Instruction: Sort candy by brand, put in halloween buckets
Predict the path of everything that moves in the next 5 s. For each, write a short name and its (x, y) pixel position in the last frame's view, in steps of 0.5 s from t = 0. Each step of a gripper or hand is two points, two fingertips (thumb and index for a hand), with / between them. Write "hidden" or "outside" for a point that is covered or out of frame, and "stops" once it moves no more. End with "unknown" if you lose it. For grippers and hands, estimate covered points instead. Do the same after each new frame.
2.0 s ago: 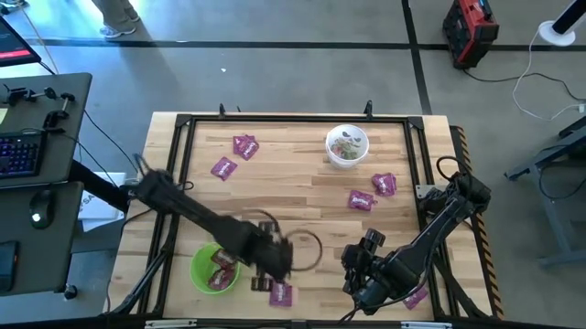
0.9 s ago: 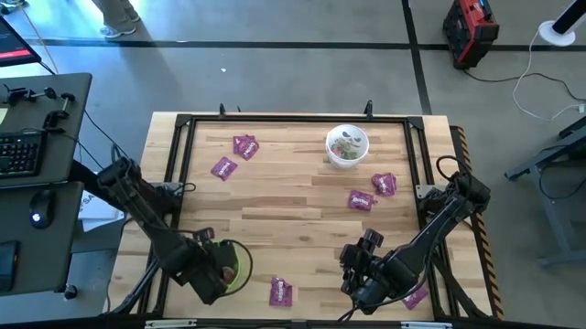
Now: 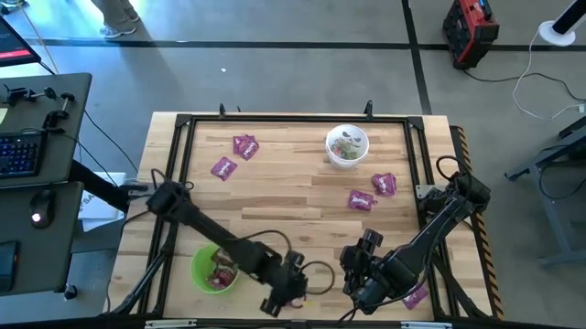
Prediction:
purple candy packet: (281, 292) (281, 292) (281, 292) (285, 280) (284, 260) (257, 255) (215, 260) (218, 264) (220, 267) stops
hand on the left: outside outside outside outside (177, 20)/(172, 23) (171, 36)/(166, 39) (162, 62)/(156, 66) (123, 66)/(113, 68) (102, 55)/(87, 56) outside outside
hand on the right: outside outside outside outside outside outside (279, 30)/(283, 35) (269, 38)/(273, 43) (262, 44)/(266, 49) (249, 44)/(255, 48) (166, 33)/(171, 37)
robot's left gripper: (298, 285)/(292, 299) (296, 280)/(291, 293) (292, 281)/(287, 291) (288, 280)/(288, 280) (293, 246)/(293, 246) (242, 251)/(242, 251) (209, 253)/(209, 253) (210, 269)/(210, 269) (210, 267)/(210, 267) (207, 260)/(207, 271) (222, 224)/(224, 237)
robot's right gripper: (343, 265)/(350, 248) (342, 266)/(349, 249) (341, 265)/(349, 248) (341, 264)/(349, 247) (340, 262)/(348, 246) (335, 254)/(343, 238) (333, 249)/(341, 233) stops

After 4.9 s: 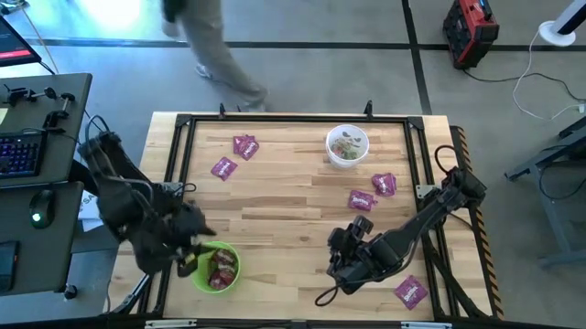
purple candy packet: (362, 200) (362, 200) (362, 200) (360, 200) (355, 198) (343, 196) (312, 214) (282, 237) (252, 249) (223, 262) (222, 264)
robot's left gripper: (217, 235)/(218, 248) (252, 235)/(251, 247) (265, 208)/(266, 218) (267, 190)/(271, 200) (273, 169)/(276, 179) (275, 152)/(280, 159) (275, 135)/(279, 139) (279, 151)/(282, 158) (281, 162)/(283, 169) stops
robot's right gripper: (330, 249)/(339, 233) (347, 241)/(359, 227) (365, 214)/(379, 211) (357, 193)/(371, 193) (355, 197)/(366, 198) (344, 192)/(345, 191) (311, 197)/(311, 196) (276, 236)/(276, 235) (231, 262)/(231, 262) (223, 267)/(223, 261) (229, 275)/(224, 254)

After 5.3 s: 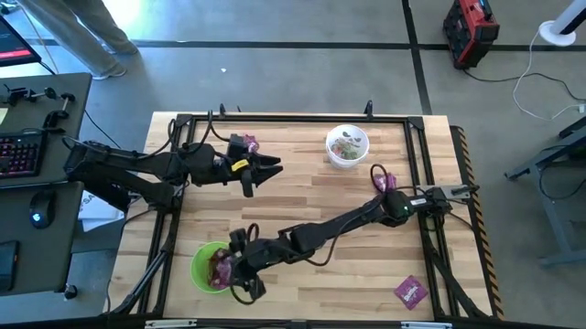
robot's left gripper: (281, 160)/(282, 167) (240, 193)/(238, 197) (230, 200)/(230, 200) (247, 198)/(247, 198) (260, 166)/(262, 168) (236, 161)/(246, 166) (227, 156)/(239, 162) (220, 161)/(232, 167) (220, 168)/(232, 173) (224, 170)/(227, 171) (232, 168)/(232, 168)
robot's right gripper: (227, 281)/(220, 259) (226, 276)/(220, 254) (258, 240)/(254, 223) (307, 221)/(306, 217) (328, 207)/(329, 202) (327, 193)/(329, 183) stops

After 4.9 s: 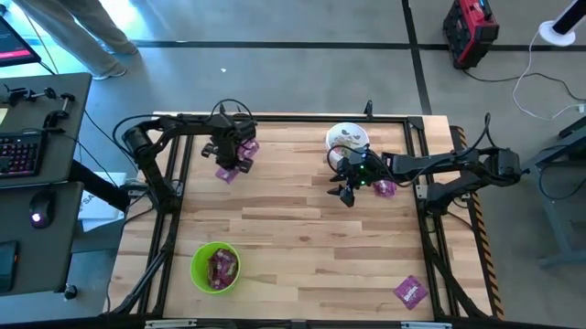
purple candy packet: (228, 171) (236, 170) (236, 170) (236, 170) (236, 170) (233, 169) (241, 180) (227, 246) (221, 266) stops
robot's left gripper: (228, 171)/(228, 171) (235, 157)/(235, 157) (237, 161)/(245, 165) (235, 160)/(247, 168) (236, 165)/(245, 172) (239, 167)/(239, 167) (245, 166)/(245, 166) (244, 239)/(244, 239) (214, 269)/(214, 269) (225, 251)/(227, 262) (252, 161)/(260, 170)
robot's right gripper: (328, 192)/(330, 182) (327, 192)/(330, 181) (327, 191)/(329, 181) (327, 191)/(329, 181) (327, 190)/(330, 179) (329, 191)/(332, 181) (329, 191)/(332, 180) (329, 191)/(333, 182) (320, 209)/(323, 201) (317, 207)/(320, 196) (327, 200)/(332, 189)

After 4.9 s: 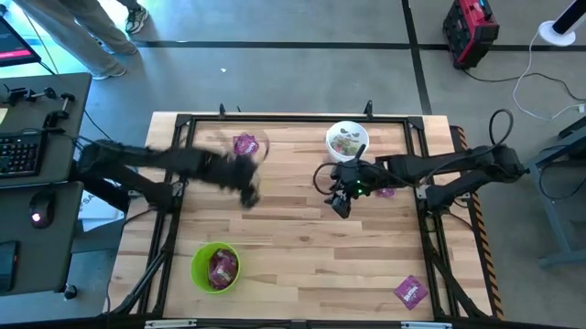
purple candy packet: (247, 148) (247, 148) (247, 148) (247, 147) (245, 146) (244, 152) (240, 190) (237, 228) (221, 259) (223, 266) (223, 268)
robot's left gripper: (251, 180)/(258, 190) (243, 135)/(252, 141) (243, 135)/(253, 140) (244, 135)/(252, 140) (245, 146)/(247, 148) (251, 132)/(251, 132) (260, 151)/(260, 151) (241, 211)/(241, 211) (217, 245)/(217, 245) (216, 242)/(218, 251) (247, 220)/(252, 232)
robot's right gripper: (325, 201)/(329, 190) (322, 192)/(327, 183) (323, 181)/(329, 175) (322, 178)/(328, 172) (322, 178)/(328, 172) (322, 177)/(328, 172) (322, 182)/(327, 176) (313, 197)/(315, 191) (310, 213)/(312, 208) (310, 222)/(313, 212) (353, 210)/(365, 205)

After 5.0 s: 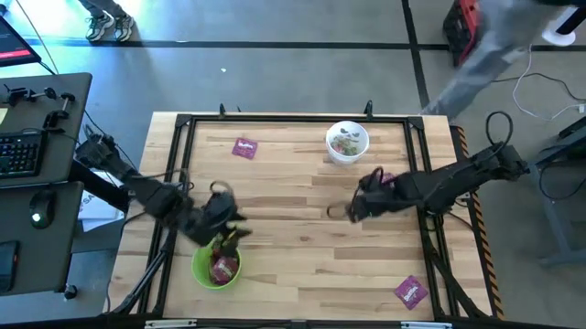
purple candy packet: (384, 184) (384, 184) (384, 183) (375, 178) (305, 192) (245, 240) (234, 249) (224, 257) (224, 264) stops
robot's left gripper: (247, 220)/(252, 232) (277, 161)/(285, 169) (275, 146)/(283, 153) (270, 143)/(277, 151) (239, 134)/(245, 144) (238, 151)/(242, 161) (239, 160)/(242, 171) (239, 159)/(243, 170) (239, 154)/(242, 166) (245, 151)/(252, 159) (238, 152)/(247, 157)
robot's right gripper: (353, 210)/(365, 205) (373, 183)/(385, 180) (374, 183)/(383, 179) (372, 177)/(373, 177) (304, 190)/(304, 190) (235, 240)/(235, 240) (215, 263)/(215, 263) (218, 275)/(220, 262) (278, 247)/(281, 233) (310, 232)/(316, 223) (321, 227)/(323, 216)

